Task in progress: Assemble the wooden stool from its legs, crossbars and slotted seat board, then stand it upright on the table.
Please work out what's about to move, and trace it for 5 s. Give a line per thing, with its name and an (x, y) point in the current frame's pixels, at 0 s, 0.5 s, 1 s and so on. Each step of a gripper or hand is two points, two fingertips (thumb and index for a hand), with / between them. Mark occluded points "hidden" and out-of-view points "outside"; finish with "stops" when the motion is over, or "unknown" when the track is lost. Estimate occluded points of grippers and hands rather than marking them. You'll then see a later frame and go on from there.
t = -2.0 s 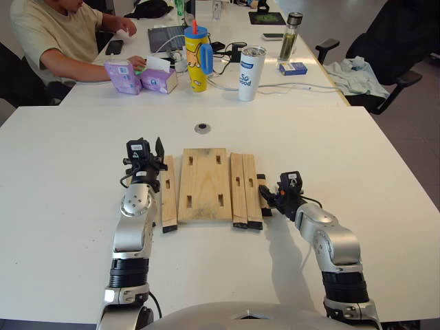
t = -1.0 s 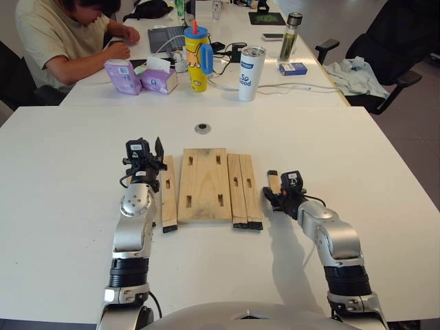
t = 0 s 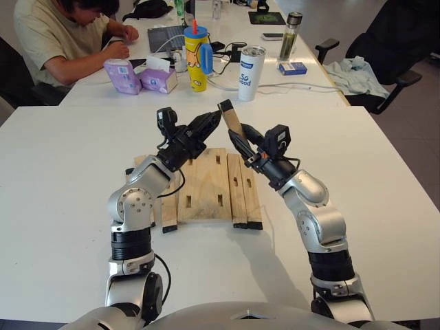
short wooden crossbar with black ends: (236, 129) (230, 139) (225, 140) (159, 152) (151, 167) (149, 173) (151, 173) (158, 172) (160, 171) stops
left gripper: (214, 113)/(221, 111) (220, 109)/(223, 111) (213, 111)/(217, 113) (138, 130)/(142, 131) (128, 148)/(132, 148) (126, 154)/(131, 154) (129, 154)/(134, 153) (146, 149)/(151, 149) (152, 151)/(158, 151) (155, 154)/(160, 155) (152, 145)/(162, 145)
right gripper: (228, 130)/(241, 124) (221, 140)/(233, 132) (222, 140)/(233, 131) (261, 142)/(273, 139) (254, 143)/(267, 139) (250, 142)/(261, 138) (246, 142)/(257, 137) (241, 143)/(253, 138) (240, 144)/(252, 139) stops

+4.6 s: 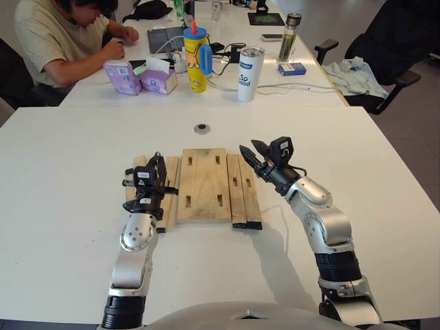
short wooden crossbar with black ends: (162, 172) (162, 172) (163, 172) (163, 173) (163, 173) (163, 173) (163, 173) (163, 173) (159, 168) (179, 102) (202, 89)
slotted wooden stool leg: (166, 194) (166, 194) (166, 194) (166, 194) (166, 194) (166, 194) (166, 194) (166, 194) (162, 189) (199, 131) (237, 122)
left gripper: (155, 155)/(161, 155) (152, 142)/(162, 143) (148, 130)/(164, 130) (144, 109)/(164, 109) (131, 70)/(156, 70) (148, 128)/(167, 130) (154, 155)/(173, 159) (157, 163)/(168, 164) (154, 159)/(162, 159) (173, 89)/(179, 90) (190, 69)/(197, 71)
right gripper: (239, 145)/(251, 140) (237, 143)/(249, 139) (236, 142)/(247, 137) (235, 141)/(246, 137) (235, 144)/(247, 139) (235, 145)/(247, 140) (235, 150)/(246, 145) (231, 151)/(242, 145) (236, 148)/(247, 144) (250, 129)/(252, 133) (276, 99)/(261, 110)
hand on the left: (121, 45)/(124, 48) (122, 46)/(125, 48) (123, 46)/(126, 48) (113, 46)/(116, 50) (78, 59)/(83, 64) (73, 77)/(78, 81) (70, 80)/(76, 84) (68, 79)/(74, 85) (66, 78)/(73, 85) (66, 70)/(71, 74) (45, 75)/(49, 81)
hand on the right: (128, 36)/(133, 41) (130, 35)/(135, 39) (133, 34)/(138, 37) (121, 33)/(126, 33) (84, 62)/(88, 68) (77, 72)/(80, 78) (76, 73)/(79, 79) (75, 74)/(78, 80) (75, 72)/(78, 78) (71, 72)/(74, 78) (57, 78)/(63, 85)

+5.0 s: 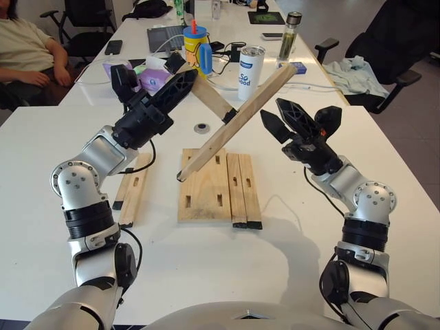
short wooden crossbar with black ends: (202, 89) (211, 95) (220, 102) (229, 109) (229, 116) (228, 122) (223, 137) (213, 158) (199, 182) (205, 177) (195, 172)
slotted wooden stool leg: (237, 122) (245, 127) (252, 133) (259, 138) (260, 140) (261, 143) (255, 152) (245, 165) (236, 175) (241, 171) (230, 166)
left gripper: (190, 69)/(197, 71) (165, 50)/(173, 57) (139, 30)/(148, 43) (113, 10)/(124, 30) (151, 89)/(159, 112) (189, 168)/(195, 194) (203, 199)/(206, 226) (202, 199)/(202, 225) (203, 199)/(202, 225) (206, 196)/(210, 221) (199, 191)/(205, 214)
right gripper: (276, 99)/(261, 110) (278, 100)/(266, 109) (280, 100)/(271, 107) (283, 101)/(276, 106) (278, 106)/(276, 110) (273, 110)/(276, 115) (262, 125)/(264, 124) (246, 149)/(246, 139) (230, 179)/(228, 159) (232, 181)/(234, 159) (253, 186)/(260, 173)
hand on the left: (45, 75)/(49, 81) (38, 77)/(43, 83) (30, 79)/(36, 85) (23, 80)/(30, 87) (22, 80)/(28, 86) (20, 79)/(26, 85) (19, 79)/(24, 85) (16, 82)/(22, 88) (12, 89)/(18, 95) (59, 86)/(65, 92) (100, 56)/(105, 60)
hand on the right: (57, 78)/(63, 85) (55, 80)/(60, 87) (52, 82)/(57, 89) (50, 85)/(54, 91) (40, 83)/(44, 90) (31, 81)/(34, 88) (27, 79)/(30, 86) (35, 82)/(39, 89) (55, 92)/(62, 98) (77, 89)/(80, 95) (90, 69)/(95, 73)

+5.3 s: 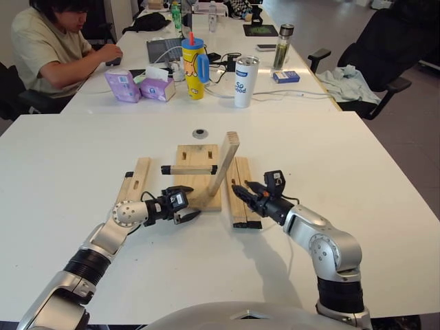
slotted wooden stool leg: (235, 192) (235, 192) (235, 192) (241, 190) (251, 161) (267, 104) (275, 62) (214, 112) (211, 146) (210, 152) (142, 171)
slotted wooden stool leg: (248, 192) (248, 192) (250, 191) (266, 188) stops
left gripper: (194, 189)/(201, 212) (193, 189)/(200, 212) (193, 190)/(201, 212) (200, 192)/(207, 215) (204, 191)/(210, 215) (204, 185)/(213, 214) (198, 154)/(209, 188) (192, 101)/(193, 119) (197, 97)/(193, 109) (195, 107)/(192, 115) (133, 135)/(134, 143)
right gripper: (232, 186)/(245, 181) (228, 202)/(243, 200) (229, 202)/(244, 198) (237, 199)/(250, 195) (243, 171)/(260, 170) (261, 123)/(274, 124) (271, 85)/(283, 87) (242, 165)/(249, 148) (243, 187)/(244, 168) (245, 184)/(237, 168) (205, 201)/(211, 191)
hand on the left: (118, 51)/(123, 55) (122, 54)/(126, 57) (123, 55)/(127, 58) (129, 55)/(133, 58) (131, 54)/(135, 58) (127, 49)/(131, 52) (124, 44)/(128, 47) (123, 43)/(128, 46) (125, 42)/(129, 45) outside outside
hand on the right: (107, 47)/(113, 49) (125, 45)/(130, 48) (128, 47)/(133, 51) (131, 46)/(136, 50) (133, 47)/(137, 52) (128, 41)/(133, 45) (124, 35)/(129, 39) stops

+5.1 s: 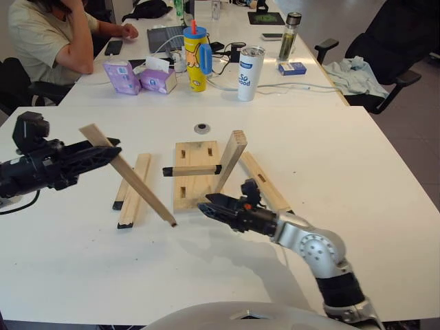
short wooden crossbar with black ends: (192, 171) (204, 165) (208, 162) (210, 161) (213, 159) (216, 158) (218, 158) (220, 158) (221, 156) stops
slotted wooden stool leg: (230, 163) (239, 154) (242, 150) (244, 149) (247, 147) (250, 147) (252, 148) (254, 149) (255, 146) (256, 143) (255, 142)
slotted wooden stool leg: (129, 175) (135, 153) (152, 156) (164, 165) (169, 167) (175, 166) (182, 163) (188, 159) (189, 157) (189, 154) (189, 153)
slotted wooden seat board: (198, 176) (203, 172) (205, 171) (206, 170) (210, 168) (213, 168) (215, 168) (217, 168) (217, 166) stops
left gripper: (120, 141)/(122, 149) (123, 122)/(128, 131) (141, 128)/(145, 137) (156, 140)/(160, 152) (163, 147)/(167, 162) (171, 148)/(175, 163) (180, 144)/(184, 160) (189, 140)/(193, 156) (190, 138)/(195, 154) (192, 136)/(197, 151) (172, 122)/(180, 142)
right gripper: (197, 205)/(206, 196) (202, 196)/(214, 188) (199, 200)/(211, 190) (195, 204)/(208, 192) (195, 204)/(208, 190) (194, 204)/(207, 189) (192, 204)/(205, 189) (190, 204)/(203, 190) (197, 172)/(206, 163) (204, 140)/(208, 137) (209, 162)/(213, 159)
hand on the left: outside outside (110, 3)/(113, 1) (114, 15)/(118, 15) (122, 35)/(126, 38) (125, 43)/(130, 46) (127, 43)/(131, 46) (129, 43)/(133, 45) (126, 43)/(130, 45) stops

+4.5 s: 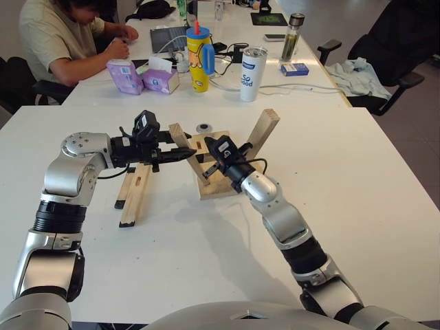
short wooden crossbar with black ends: (222, 154) (222, 153) (221, 152) (221, 152) (220, 151) (220, 149) (216, 149) (206, 151) (199, 153) (167, 165) (147, 173)
slotted wooden stool leg: (256, 143) (255, 142) (255, 141) (254, 141) (253, 141) (253, 138) (248, 139) (239, 145) (230, 149) (182, 181) (153, 202)
slotted wooden stool leg: (189, 154) (189, 153) (188, 152) (188, 152) (188, 150) (188, 148) (184, 147) (175, 146) (167, 146) (148, 150) (139, 153)
slotted wooden seat board: (216, 164) (216, 163) (217, 162) (217, 162) (217, 161) (216, 159) (214, 159) (209, 161) (206, 162) (198, 185) (194, 199)
left gripper: (192, 136)/(197, 151) (172, 122)/(180, 142) (152, 109)/(163, 133) (172, 83)/(193, 103) (170, 78)/(201, 91) (119, 107)/(156, 112) (96, 123)/(134, 124) (117, 122)/(146, 124) (138, 151)/(157, 165) (150, 204)/(159, 230) (168, 244)/(173, 275)
right gripper: (204, 140)/(208, 137) (209, 162)/(213, 159) (214, 184)/(218, 181) (214, 188)/(218, 184) (214, 179)/(218, 176) (218, 161)/(222, 158) (223, 149)/(227, 147) (231, 150)/(235, 147) (228, 145)/(232, 141) (217, 159)/(220, 156) (215, 185)/(218, 181)

